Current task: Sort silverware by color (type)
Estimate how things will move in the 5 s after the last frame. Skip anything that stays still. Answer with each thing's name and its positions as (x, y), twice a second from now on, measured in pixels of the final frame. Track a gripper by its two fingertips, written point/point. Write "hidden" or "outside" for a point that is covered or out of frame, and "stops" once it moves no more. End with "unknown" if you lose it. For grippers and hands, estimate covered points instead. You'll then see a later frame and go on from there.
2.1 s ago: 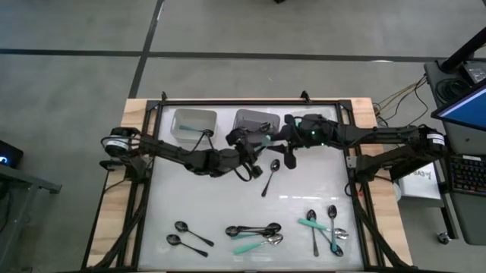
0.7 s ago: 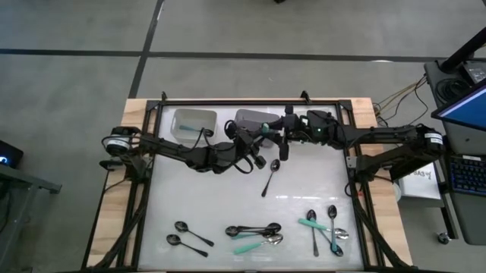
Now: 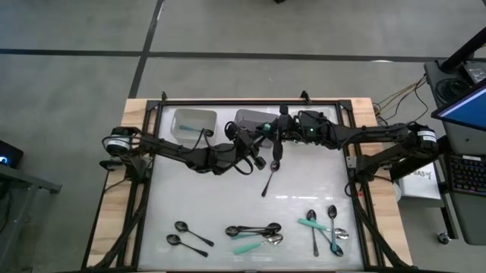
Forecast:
green-handled spoon: (263, 133) (264, 133) (300, 130) (314, 130) (312, 131) stops
robot's left gripper: (264, 132)/(266, 133) (263, 131)/(266, 134) (262, 132)/(267, 138) (261, 132)/(266, 137) (260, 132)/(265, 137) (260, 161)/(262, 167) (259, 169)/(261, 175) (254, 171)/(256, 177) (235, 176)/(237, 182) (220, 178)/(224, 184) (220, 181)/(223, 187)
robot's right gripper: (256, 130)/(256, 129) (259, 129)/(259, 128) (290, 115)/(290, 114) (303, 118)/(303, 117) (303, 121)/(305, 117) (291, 138)/(292, 134) (293, 149)/(293, 145) (286, 169)/(284, 165) (277, 177)/(274, 173) (272, 178)/(269, 174) (270, 177)/(268, 175)

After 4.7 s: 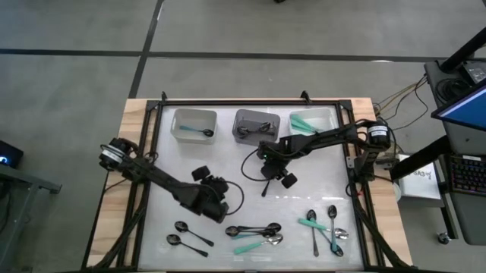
dark metal spoon: (270, 177) (271, 177) (270, 177) (268, 176) (260, 159) (252, 138) (254, 135) stops
robot's left gripper: (220, 180)/(223, 186) (219, 182)/(222, 188) (219, 182)/(222, 188) (219, 181)/(222, 187) (219, 181)/(223, 187) (220, 180)/(224, 186) (220, 180)/(224, 186) (223, 174)/(228, 179) (228, 164)/(232, 169) stops
robot's right gripper: (270, 177)/(267, 174) (271, 178)/(269, 175) (270, 178)/(268, 176) (269, 177)/(269, 177) (257, 164)/(257, 164) (254, 129)/(254, 129) (257, 127)/(257, 123) (281, 135)/(282, 131) (303, 166)/(304, 163) (304, 205)/(304, 202) (316, 225)/(315, 220)

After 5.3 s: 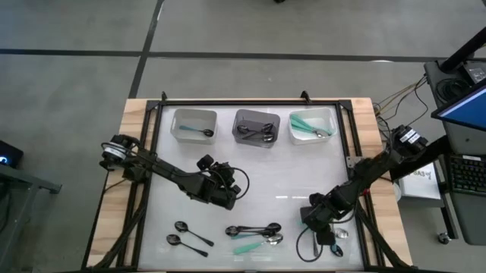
green-handled spoon: (323, 228) (319, 228) (314, 227) (312, 226) (307, 226) (305, 199) (306, 173) (308, 151) (311, 129) stops
blue-handled spoon: (333, 226) (329, 224) (325, 222) hidden hidden hidden (308, 200) stops
robot's right gripper: (315, 231)/(314, 226) (310, 231)/(309, 226) (309, 229)/(308, 224) (308, 228)/(308, 227) (304, 228)/(304, 227) (297, 221)/(296, 219) (298, 157)/(299, 156) (308, 125)/(309, 124) (313, 120)/(313, 118) (312, 122)/(313, 119) (303, 142)/(305, 139)

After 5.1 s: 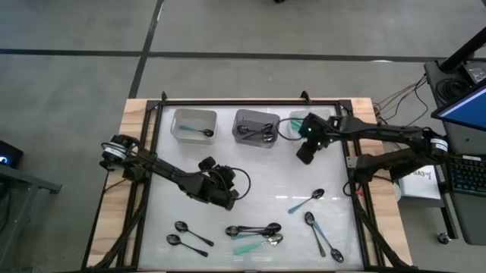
robot's left gripper: (229, 168)/(233, 174) (246, 182)/(249, 189) (247, 189)/(250, 196) (253, 189)/(255, 196) (252, 188)/(254, 196) (251, 187)/(253, 194) stops
robot's right gripper: (301, 149)/(303, 147) (301, 174)/(302, 171) (310, 193)/(308, 190) (310, 198)/(309, 195) (309, 202)/(308, 199) (308, 204)/(306, 200) (308, 207)/(307, 204) (307, 206)/(306, 203) (310, 210)/(308, 206) (308, 208)/(306, 205) (304, 204)/(304, 204)

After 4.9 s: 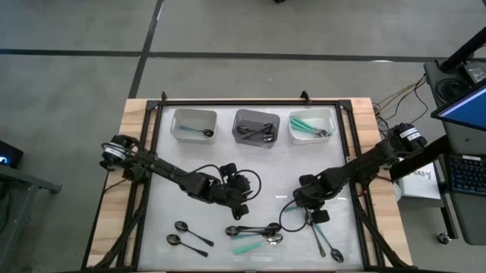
blue-handled spoon: (305, 206) (291, 185) (278, 163) (265, 141) (264, 138) (264, 136) (265, 138) (264, 141) (264, 142) (262, 141) (250, 137)
robot's left gripper: (250, 183)/(252, 190) (254, 176)/(257, 182) (253, 160)/(258, 165) (250, 141)/(257, 144) (252, 136)/(259, 139) (249, 134)/(256, 136) (249, 133)/(256, 136) (254, 134)/(258, 136) (258, 136)/(258, 136) (261, 137)/(261, 137) (256, 133)/(256, 133)
robot's right gripper: (306, 205)/(306, 205) (292, 189)/(292, 189) (281, 154)/(281, 154) (267, 141)/(267, 141) (268, 140)/(268, 140) (268, 136)/(268, 136) (268, 138)/(268, 138) (266, 143)/(266, 143) (264, 141)/(264, 141) (264, 140)/(264, 140) (267, 140)/(269, 135)

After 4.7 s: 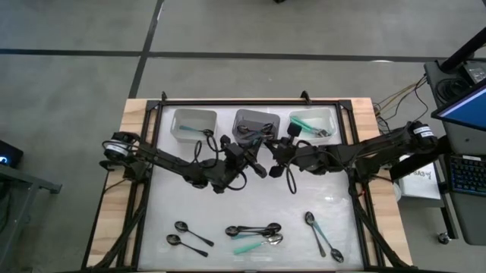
blue-handled spoon: (260, 141) (244, 133) (221, 124) (214, 134) (208, 136) (203, 133) (198, 131) hidden hidden hidden (195, 130)
robot's left gripper: (262, 138)/(262, 138) (246, 124)/(246, 124) (225, 105)/(225, 105) (219, 106)/(219, 106) (205, 123)/(205, 123) (201, 127)/(201, 127) (202, 123)/(204, 129) (202, 120)/(207, 127) (205, 125)/(212, 129) (220, 136)/(225, 142) (256, 171)/(258, 180)
robot's right gripper: (264, 140)/(265, 138) (270, 141)/(272, 136) (280, 145)/(282, 140) (284, 146)/(286, 141) (283, 146)/(285, 141) (282, 145)/(284, 140) (282, 145)/(284, 140) (282, 145)/(284, 140) (284, 146)/(287, 141) (282, 156)/(284, 151) (307, 192)/(308, 188)

